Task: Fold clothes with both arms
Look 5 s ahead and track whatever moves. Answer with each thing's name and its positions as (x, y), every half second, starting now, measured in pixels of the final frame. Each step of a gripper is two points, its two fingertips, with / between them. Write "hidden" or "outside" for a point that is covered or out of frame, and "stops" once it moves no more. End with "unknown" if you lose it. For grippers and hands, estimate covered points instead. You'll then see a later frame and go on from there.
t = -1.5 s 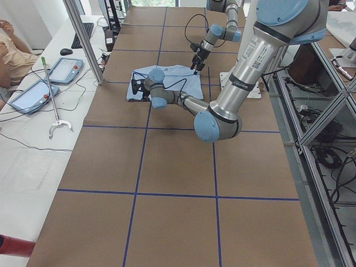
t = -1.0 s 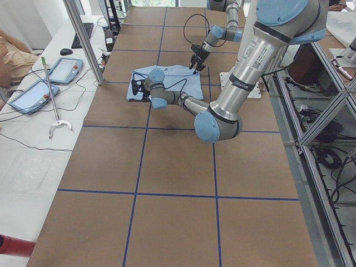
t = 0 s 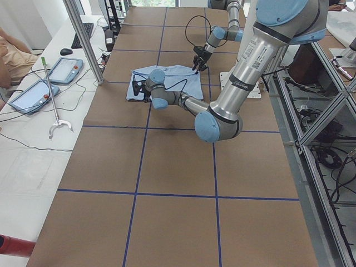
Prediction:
robot's right gripper: (196, 74)/(193, 71) (197, 74)/(194, 71) (196, 73)/(196, 73) (197, 70)/(196, 70) (197, 69)/(197, 68) (199, 68)/(195, 64) (193, 68)/(190, 64) (190, 72)/(188, 69) (189, 71)/(189, 70) (189, 69)/(189, 69) (189, 67)/(189, 67)

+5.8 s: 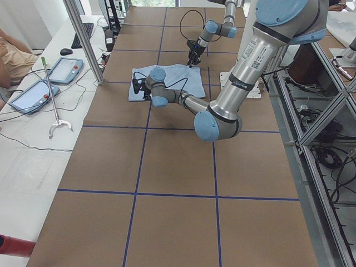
robot's left gripper: (144, 98)/(142, 90) (144, 98)/(142, 90) (144, 98)/(142, 90) (144, 98)/(142, 90) (144, 98)/(142, 90) (144, 97)/(142, 89) (144, 97)/(142, 89) (144, 97)/(143, 89) (144, 97)/(143, 89) (147, 93)/(145, 85) (168, 85)/(166, 78)
robot's right gripper: (190, 67)/(189, 65) (191, 68)/(189, 62) (193, 70)/(194, 64) (194, 71)/(196, 66) (195, 72)/(197, 68) (195, 72)/(197, 69) (195, 72)/(197, 69) (196, 72)/(197, 70) (196, 70)/(196, 69) stops

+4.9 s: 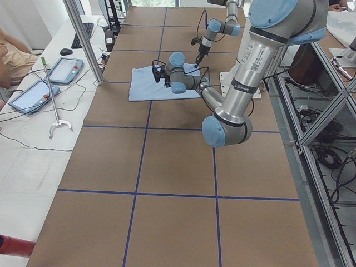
light blue shirt: (167, 82) (168, 82) (168, 82) (169, 82) (169, 82) (169, 82) (169, 82) (169, 81) (171, 80) (172, 79) (173, 79)
robot's left gripper: (165, 85)/(162, 78) (188, 88)/(185, 81) (197, 94)/(193, 87) (199, 97)/(195, 90) (205, 98)/(201, 92) (208, 98)/(204, 93) (208, 98)/(205, 94) (207, 94)/(207, 94) (209, 91)/(209, 91) (210, 79)/(210, 79) (195, 69)/(195, 68)
robot's right gripper: (196, 68)/(196, 68) (196, 67)/(196, 67) (198, 67)/(198, 67) (200, 68)/(200, 68) (200, 68)/(200, 67) (199, 67)/(200, 67) (199, 67)/(199, 67) (199, 67)/(199, 67) (201, 65)/(202, 64) (209, 60)/(209, 60) (199, 52)/(200, 52)

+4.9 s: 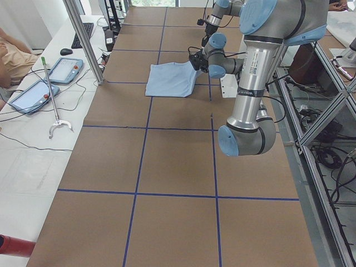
light blue shirt: (174, 78) (170, 79) (167, 79) (165, 80) (163, 80) stops
robot's left gripper: (199, 69)/(199, 69) (179, 69)/(179, 69) (169, 74)/(169, 74) (156, 81)/(156, 81) (138, 90)/(137, 84) (135, 95)/(134, 83) (131, 110)/(135, 98) (118, 140)/(128, 127) (110, 169)/(122, 153) (132, 187)/(142, 168) (137, 190)/(146, 172)
robot's right gripper: (202, 53)/(202, 53) (182, 54)/(182, 54) (166, 57)/(167, 57) (158, 62)/(158, 62) (148, 64)/(151, 62) (142, 55)/(146, 51) (148, 37)/(149, 32) (163, 19)/(163, 15) (171, 13)/(171, 9) (173, 9)/(172, 4) (174, 7)/(172, 2)

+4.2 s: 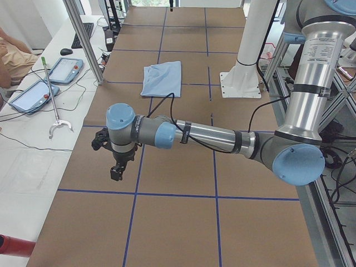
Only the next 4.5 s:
robot's left gripper: (120, 178)/(131, 161) (136, 192)/(145, 173) (138, 185)/(147, 167) (146, 184)/(154, 165) (143, 188)/(152, 170) (137, 188)/(147, 170) (135, 178)/(147, 161) (132, 160)/(145, 145) stops

